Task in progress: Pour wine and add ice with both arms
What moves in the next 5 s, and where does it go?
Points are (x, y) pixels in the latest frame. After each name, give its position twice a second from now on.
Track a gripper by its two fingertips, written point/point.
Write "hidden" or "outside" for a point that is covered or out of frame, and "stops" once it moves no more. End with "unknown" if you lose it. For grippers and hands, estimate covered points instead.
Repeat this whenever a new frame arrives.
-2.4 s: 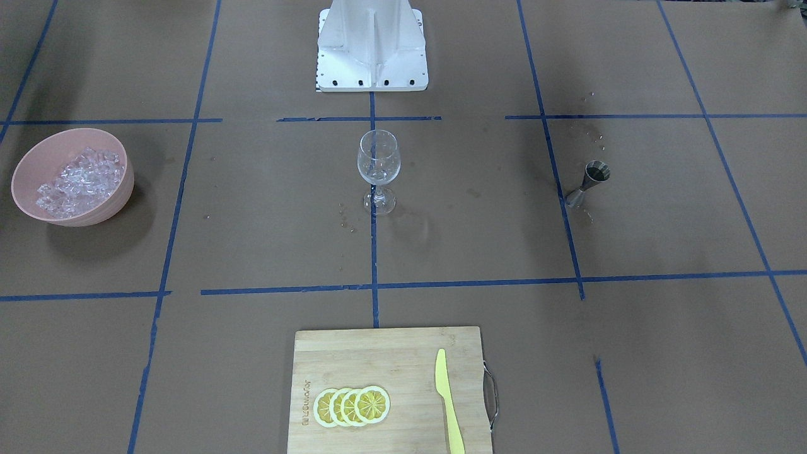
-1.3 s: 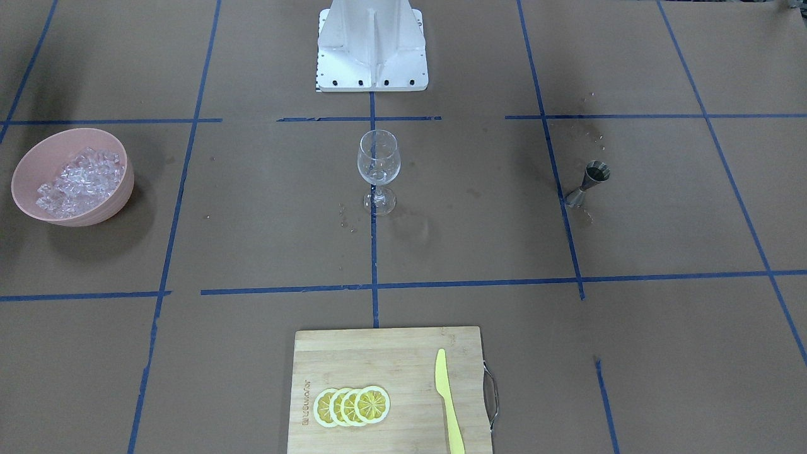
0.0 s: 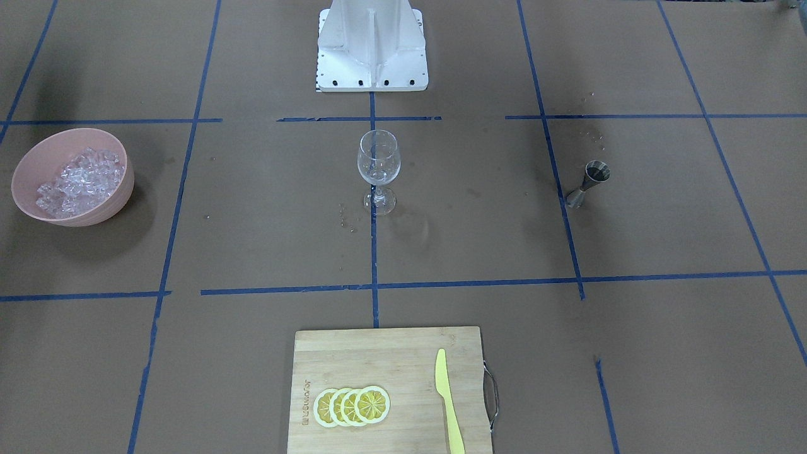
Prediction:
robot's left gripper: outside (773, 175)/(718, 153) (692, 187)/(640, 173) (650, 179)/(602, 171) (632, 177)/(587, 172) (616, 188)/(573, 183) (602, 193)/(569, 190) (597, 195)/(578, 193) (597, 195)/(578, 193) (596, 195)/(582, 194) (596, 192)/(585, 191)

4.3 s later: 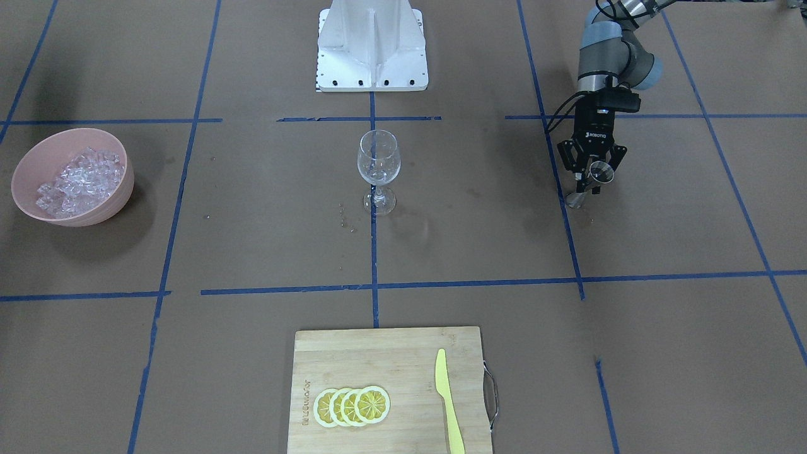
steel jigger: (589, 184) (592, 181) (580, 169) (565, 157) (537, 154) (502, 156) (469, 148) (441, 142) (426, 138) stops
robot's left gripper: (597, 195)/(581, 193) (596, 193)/(585, 192) (595, 187)/(582, 185) (578, 171)/(565, 168) (541, 167)/(529, 163) (505, 173)/(493, 170) (475, 168)/(463, 166) (443, 159)/(431, 159) (431, 153)/(422, 154) (432, 153)/(425, 156) (434, 150)/(429, 155)

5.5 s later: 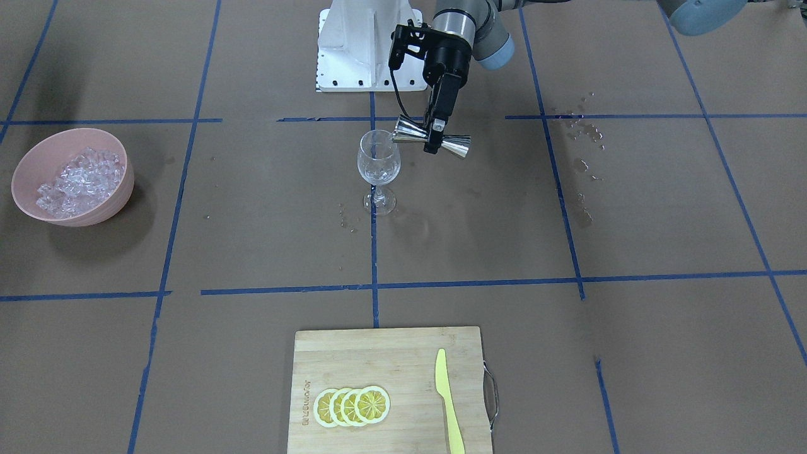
steel jigger: (431, 137) (425, 131) (419, 124) (428, 113) (445, 102) (509, 97) (572, 93) (598, 109) (608, 127) (605, 142) (602, 156)
robot's left gripper: (434, 148)/(431, 153) (424, 142)/(424, 148) (418, 135)/(419, 141) (434, 117)/(430, 123) (445, 115)/(437, 119) (498, 105)/(488, 107) (579, 106)/(567, 105) (601, 126)/(590, 122) (610, 144)/(600, 140) (614, 155)/(604, 152) (606, 167)/(596, 164)

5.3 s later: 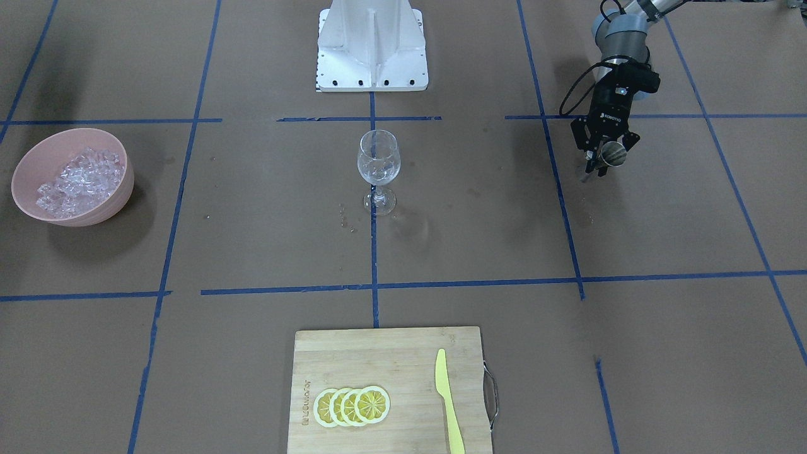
steel jigger: (600, 165) (596, 172) (593, 174) (590, 176) (587, 178) stops
robot's left gripper: (601, 176)/(591, 173) (597, 182)/(587, 180) (594, 184)/(584, 182) (592, 186)/(582, 183) (589, 187)/(580, 185) (586, 190)/(577, 187) (586, 190)/(576, 188) (591, 191)/(575, 187) (600, 189)/(570, 182) (620, 177)/(577, 168) (645, 177)/(598, 167)

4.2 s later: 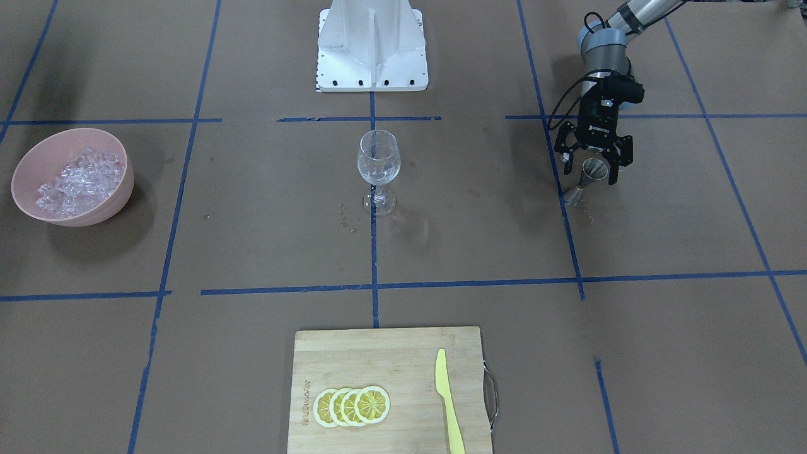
robot's left gripper: (610, 185)/(570, 176) (626, 172)/(582, 163) (673, 196)/(620, 186) (790, 256)/(721, 252) outside/(797, 257) outside outside outside outside stops
robot's right gripper: outside outside outside outside outside outside outside outside (2, 130)/outside (65, 153)/(15, 158) (89, 167)/(48, 172)

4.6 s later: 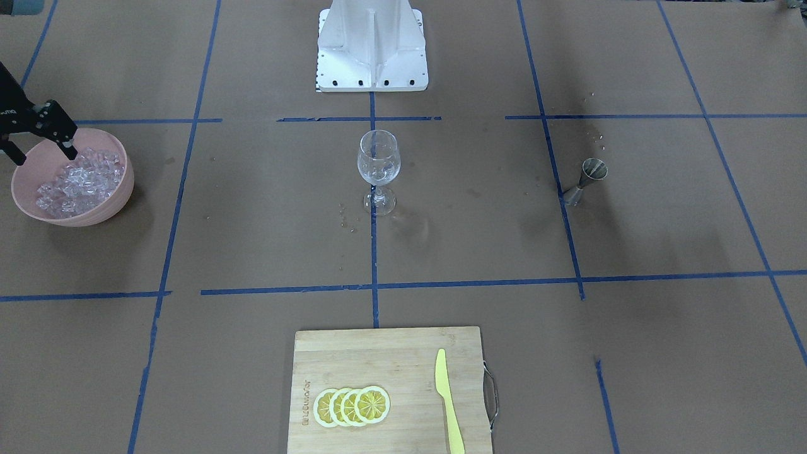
clear ice cube: (81, 174) (81, 174) (81, 174) (81, 174) (113, 160) (163, 146) (258, 134) (353, 121) (367, 127) (376, 136) (377, 153)
robot's right gripper: (74, 158)/(26, 163) (92, 167)/(53, 172) (94, 172)/(63, 175) (91, 172)/(78, 174) (110, 157)/(96, 160) (168, 141)/(153, 144) (284, 116)/(268, 118) (362, 118)/(346, 119) (381, 124)/(366, 125) (390, 127)/(365, 128) (402, 120)/(350, 124)

